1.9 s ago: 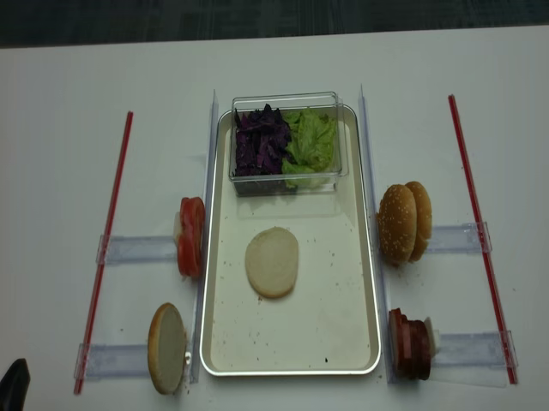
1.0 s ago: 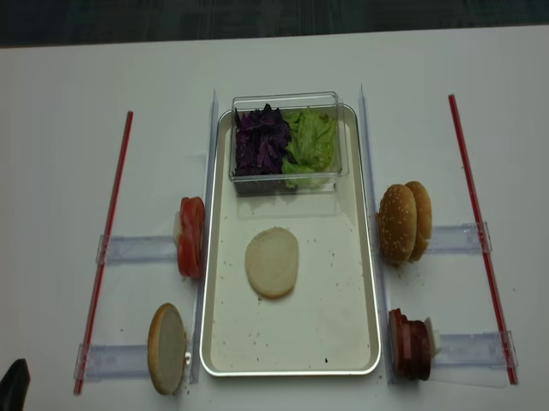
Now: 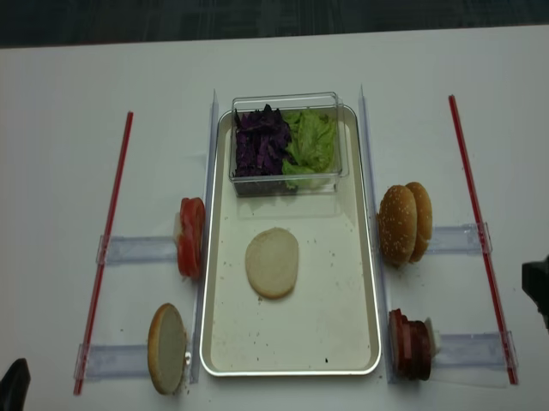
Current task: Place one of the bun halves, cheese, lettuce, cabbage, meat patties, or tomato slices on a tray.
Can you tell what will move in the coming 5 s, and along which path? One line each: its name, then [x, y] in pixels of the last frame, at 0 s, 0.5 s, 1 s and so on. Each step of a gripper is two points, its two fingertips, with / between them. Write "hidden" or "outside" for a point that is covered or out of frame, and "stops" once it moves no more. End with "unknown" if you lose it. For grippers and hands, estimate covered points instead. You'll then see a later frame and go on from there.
right gripper: outside [496, 225]/[547, 225] [469, 170]/[538, 166] [455, 136]/[519, 131] [445, 118]/[504, 113] [431, 121]/[486, 118] [375, 120]/[427, 116] [315, 125]/[366, 122] [288, 133]/[337, 132] [286, 142]/[334, 141] [287, 147]/[330, 146]

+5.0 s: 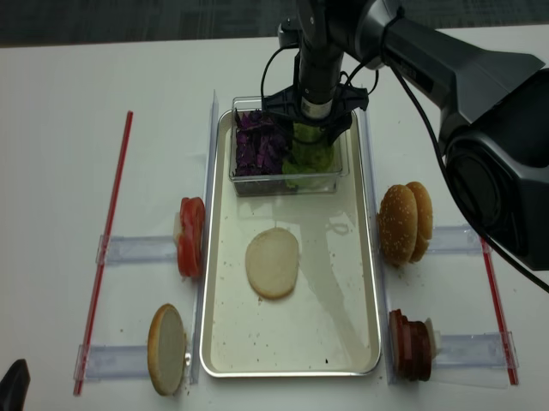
green lettuce leaf: [311, 141] [311, 142] [311, 145] [312, 146] [312, 146] [311, 146] [308, 140] [301, 120] [295, 102] [293, 92] [279, 101]
right gripper: [287, 147]/[330, 146] [295, 146]/[328, 145] [303, 150]/[325, 150] [309, 151]/[322, 150] [313, 151]/[318, 151] [313, 150]/[317, 150] [310, 140]/[314, 140] [303, 117]/[307, 117] [296, 98]/[300, 98] [293, 89]/[298, 89] [280, 99]/[285, 99]

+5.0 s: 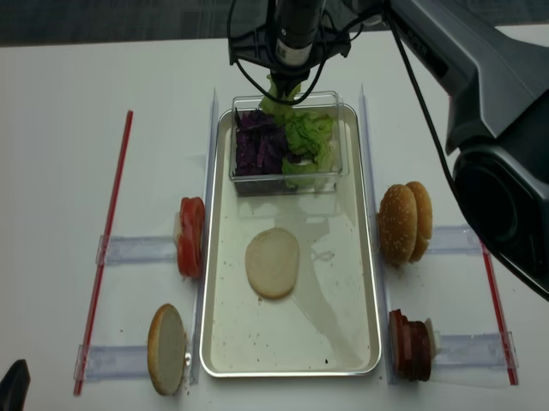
green lettuce leaf: [279, 101] [278, 117] [275, 144] [272, 194] [274, 237] [272, 252] [270, 256] [270, 257] [269, 258] [267, 257] [265, 256]
right gripper: [280, 99]/[285, 99] [278, 113]/[283, 113] [274, 140]/[279, 140] [271, 189]/[275, 189] [272, 231]/[278, 231] [270, 247]/[276, 247] [269, 253]/[274, 253] [269, 255]/[274, 254] [268, 256]/[276, 255] [263, 258]/[282, 253] [257, 260]/[289, 251]

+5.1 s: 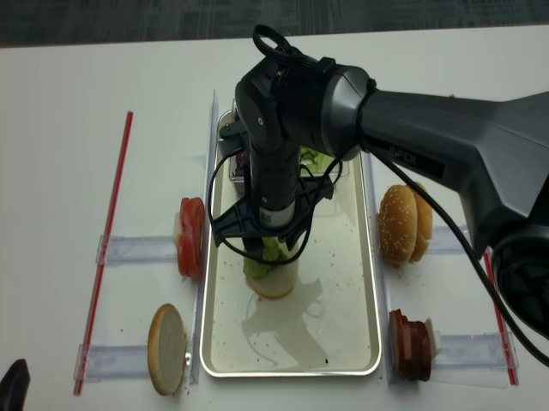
right gripper: [256, 260]/[290, 251] [252, 245]/[291, 232] [240, 210]/[290, 193] [249, 185]/[300, 169] [331, 118]/[380, 110] [414, 79]/[465, 79] [464, 63]/[516, 68] [464, 75]/[515, 80] [469, 103]/[522, 108] outside outside

